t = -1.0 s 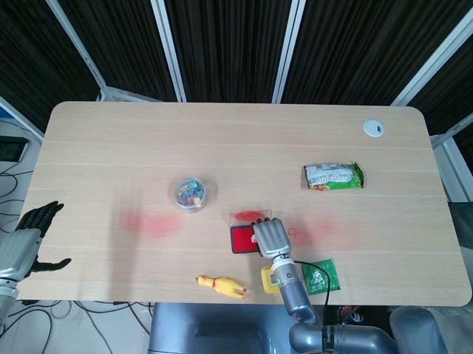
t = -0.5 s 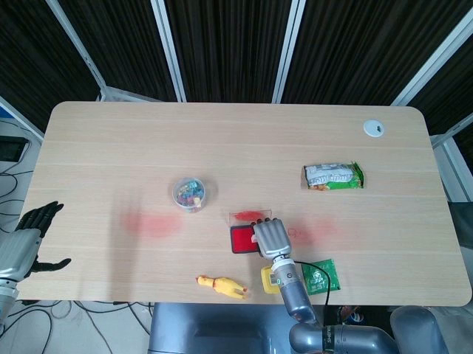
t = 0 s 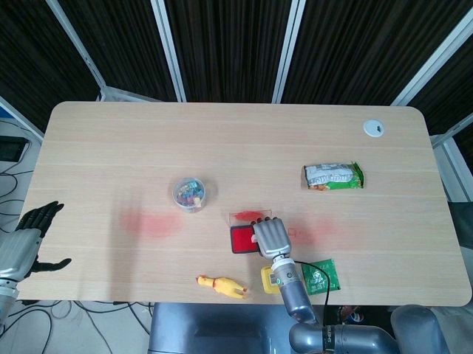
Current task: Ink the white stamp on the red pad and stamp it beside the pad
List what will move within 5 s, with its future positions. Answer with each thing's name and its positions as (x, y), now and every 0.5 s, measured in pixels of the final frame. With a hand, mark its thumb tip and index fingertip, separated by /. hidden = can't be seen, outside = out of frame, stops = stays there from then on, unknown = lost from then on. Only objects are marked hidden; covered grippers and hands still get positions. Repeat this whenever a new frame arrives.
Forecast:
small white stamp: (256, 238) (256, 239) (254, 239) (251, 236) stops
right robot hand: (258, 243)/(253, 223) (258, 243)/(253, 224) (256, 242)/(253, 227) (252, 240)/(251, 231) stops

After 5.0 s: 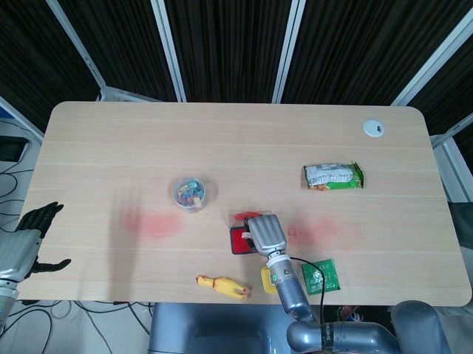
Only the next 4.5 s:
small white stamp: (248, 235) (279, 227) (296, 229) (298, 233) stops
right robot hand: (249, 239)/(248, 231) (280, 231)/(279, 223) (296, 233)/(296, 225) (298, 237)/(298, 229) (297, 238)/(297, 230) (297, 239)/(296, 230) (298, 239)/(297, 230) stops

